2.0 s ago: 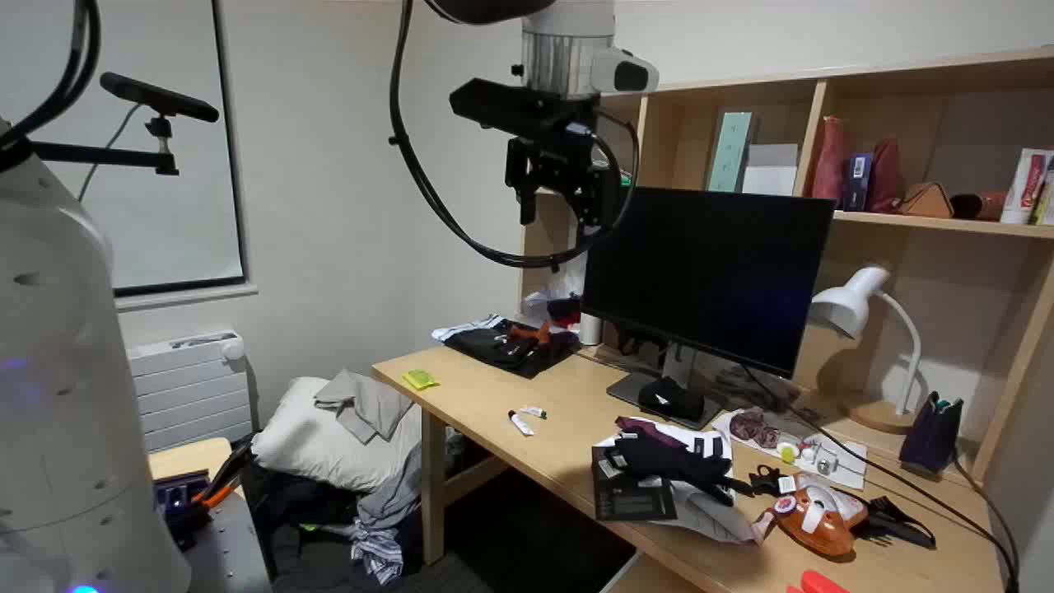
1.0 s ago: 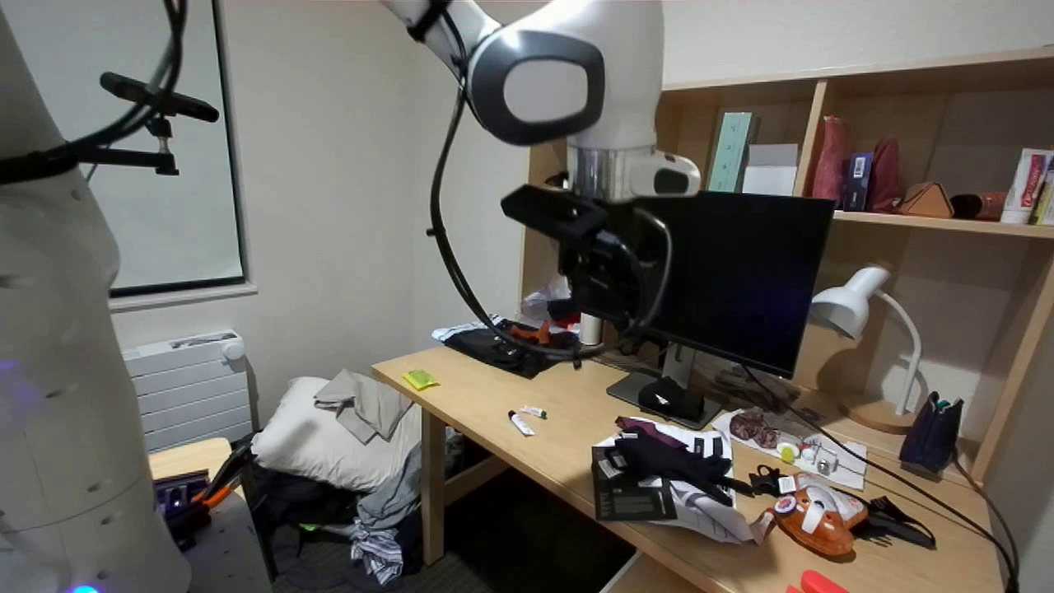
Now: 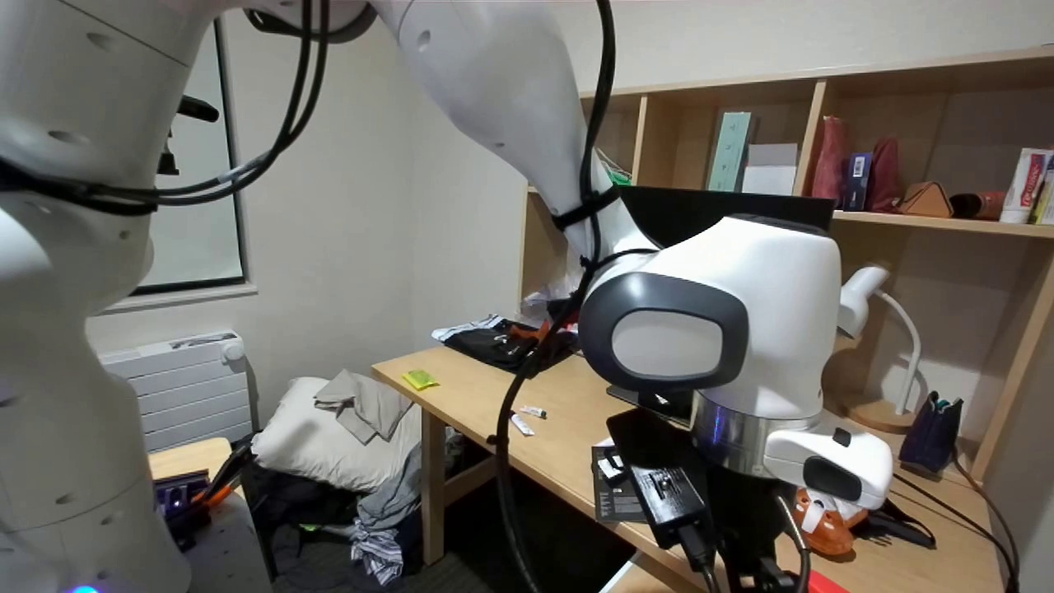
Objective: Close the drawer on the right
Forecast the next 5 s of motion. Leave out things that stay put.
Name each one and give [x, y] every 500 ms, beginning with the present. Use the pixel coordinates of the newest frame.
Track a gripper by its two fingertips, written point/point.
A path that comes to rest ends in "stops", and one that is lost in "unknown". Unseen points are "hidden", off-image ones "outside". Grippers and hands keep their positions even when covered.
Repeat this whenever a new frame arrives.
gripper: outside/[704, 574] outside outside outside outside outside outside outside outside outside outside

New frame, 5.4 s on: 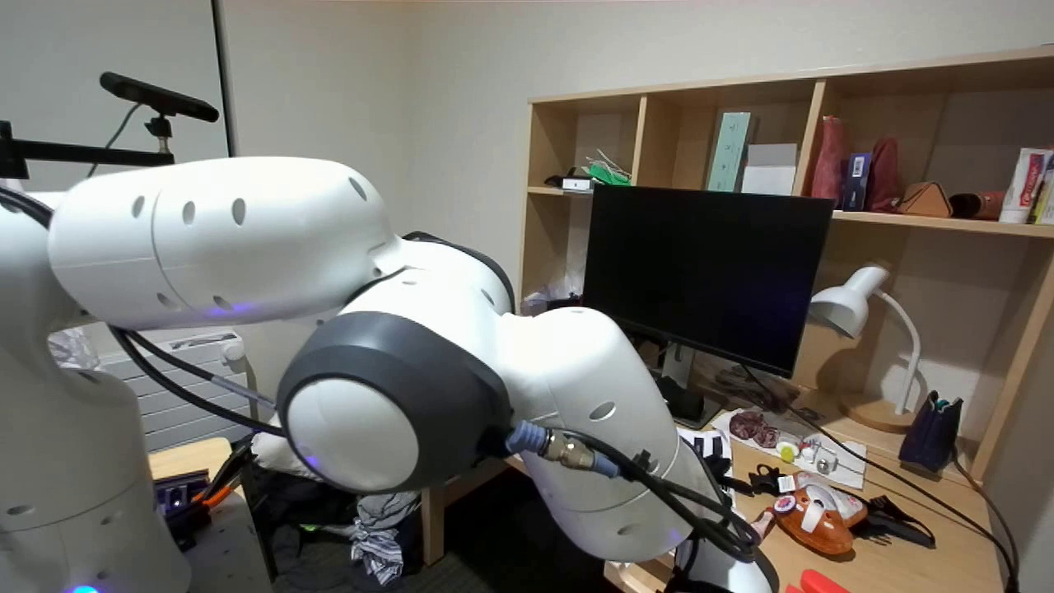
gripper: outside outside outside outside outside outside outside outside/[599, 575] [600, 491]/[556, 447] [569, 399]/[526, 372] [566, 380]/[524, 361]

